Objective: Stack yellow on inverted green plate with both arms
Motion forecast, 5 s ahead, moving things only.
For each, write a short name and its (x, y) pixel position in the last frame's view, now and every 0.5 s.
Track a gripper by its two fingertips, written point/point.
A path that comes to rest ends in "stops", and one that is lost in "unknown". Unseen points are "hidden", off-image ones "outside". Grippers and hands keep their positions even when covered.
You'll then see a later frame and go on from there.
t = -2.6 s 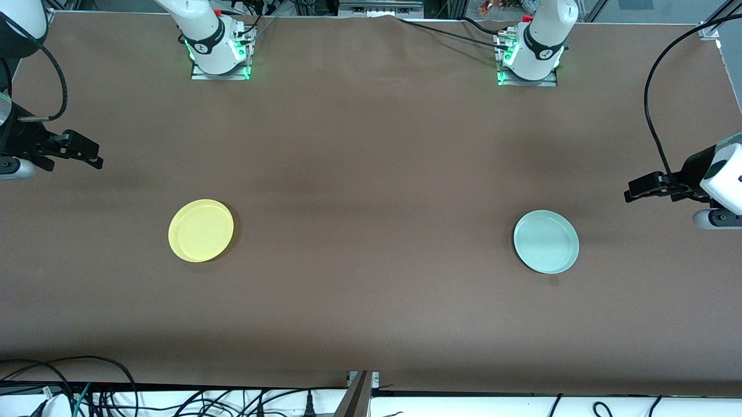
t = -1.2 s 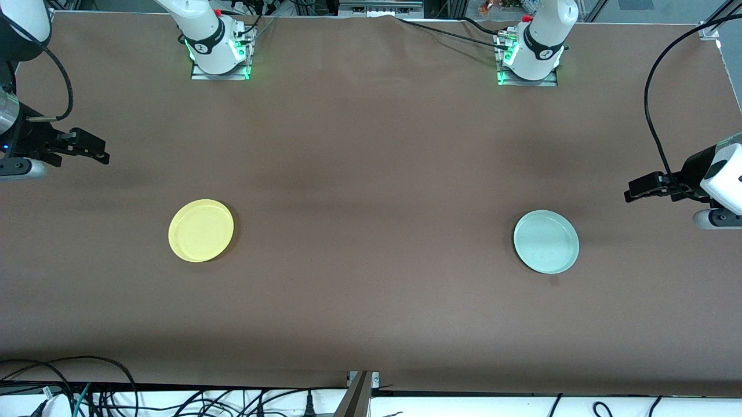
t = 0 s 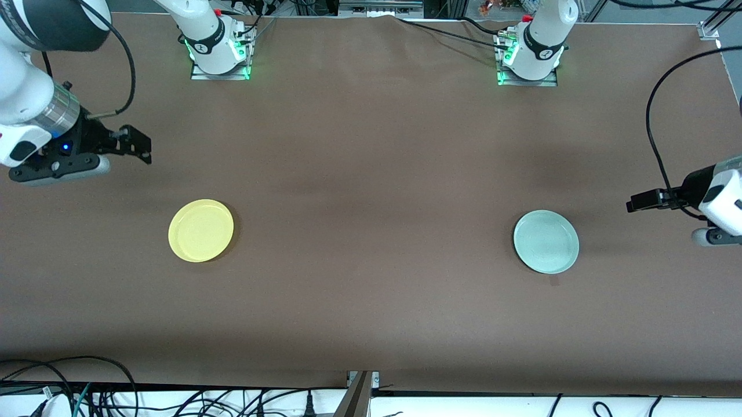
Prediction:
pale green plate: (546, 242) (546, 242) (546, 242) (546, 242) (546, 242) (546, 242) (545, 243) (540, 247) (535, 252) (506, 262) (472, 272)
robot's left gripper: (629, 207)/(669, 205) (604, 231)/(640, 232) (590, 242)/(622, 244) (580, 241)/(609, 244) (569, 241)/(594, 246) (566, 241)/(588, 247) (570, 244)/(575, 245) (571, 246)/(572, 246) (566, 259)/(567, 259) (547, 276)/(548, 276) (505, 278)/(505, 278)
robot's right gripper: (101, 168)/(147, 160) (89, 192)/(134, 189) (89, 180)/(134, 177) (62, 158)/(108, 157) (55, 153)/(100, 154) (63, 148)/(107, 148) (65, 147)/(109, 147) (66, 147)/(109, 147) (68, 147)/(112, 146) (71, 142)/(115, 141) (71, 142)/(115, 140)

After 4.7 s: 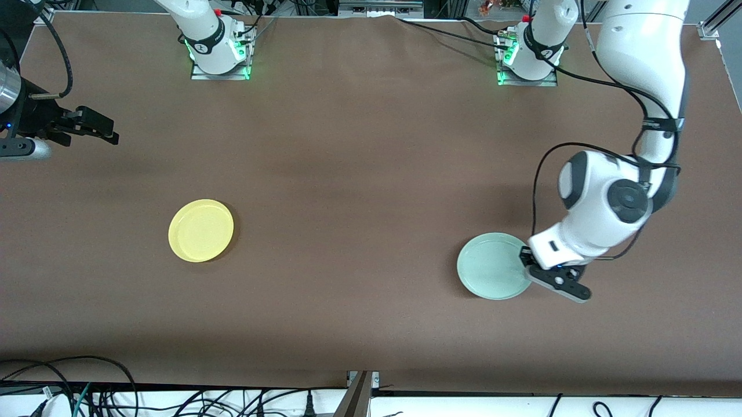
pale green plate: (494, 265) (457, 277) (435, 279) (422, 267) (410, 255) (400, 245) stops
robot's left gripper: (530, 276)/(530, 277) (488, 281)/(489, 282) (455, 281)/(456, 281) (435, 268)/(436, 268) (419, 249)/(419, 249) (390, 223)/(392, 223) (379, 214)/(383, 215) (365, 209)/(376, 212) (392, 233)/(426, 238) (448, 237)/(490, 239) (531, 235)/(575, 230)
robot's right gripper: (71, 142)/(115, 140) (71, 142)/(115, 140) (71, 142)/(115, 141) (72, 149)/(116, 148) (83, 156)/(127, 153) stops

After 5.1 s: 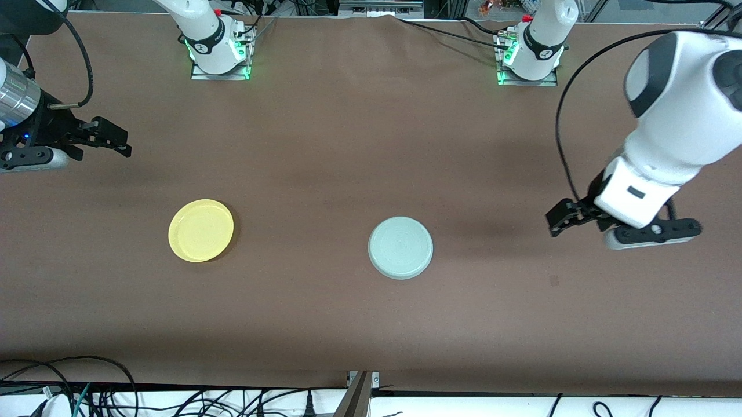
yellow plate: (201, 231) (201, 231) (201, 231) (201, 231) (201, 231) (201, 233) (204, 236) (243, 237) (344, 230) (397, 234) (405, 241)
robot's left gripper: (553, 231)/(598, 226) (597, 206)/(643, 201) (620, 184)/(664, 179) (619, 186)/(662, 181) (623, 191)/(666, 186) stops
robot's right gripper: (83, 156)/(127, 153) (82, 156)/(126, 153) (80, 156)/(124, 153) (93, 187)/(132, 188) (130, 225)/(162, 228) (159, 230)/(177, 232) (172, 231)/(173, 231) (199, 233)/(200, 233) (301, 223)/(302, 223) (373, 232)/(374, 232) (373, 237)/(374, 237)

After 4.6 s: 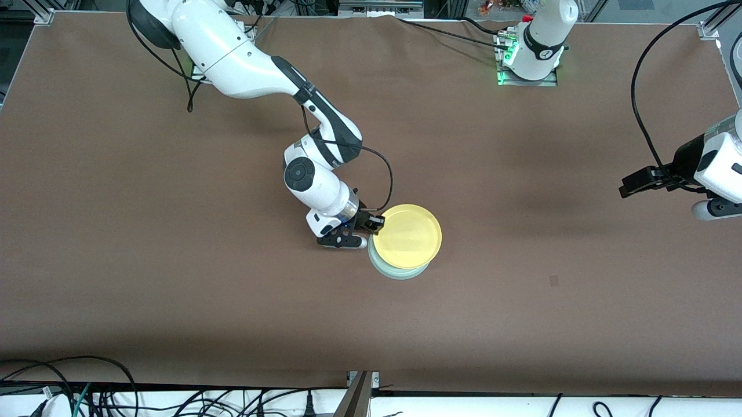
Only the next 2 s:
robot's right gripper: (374, 232)/(375, 233) (372, 238)/(373, 238) (366, 240)/(375, 241) (308, 230)/(341, 234) (185, 209)/(223, 215)

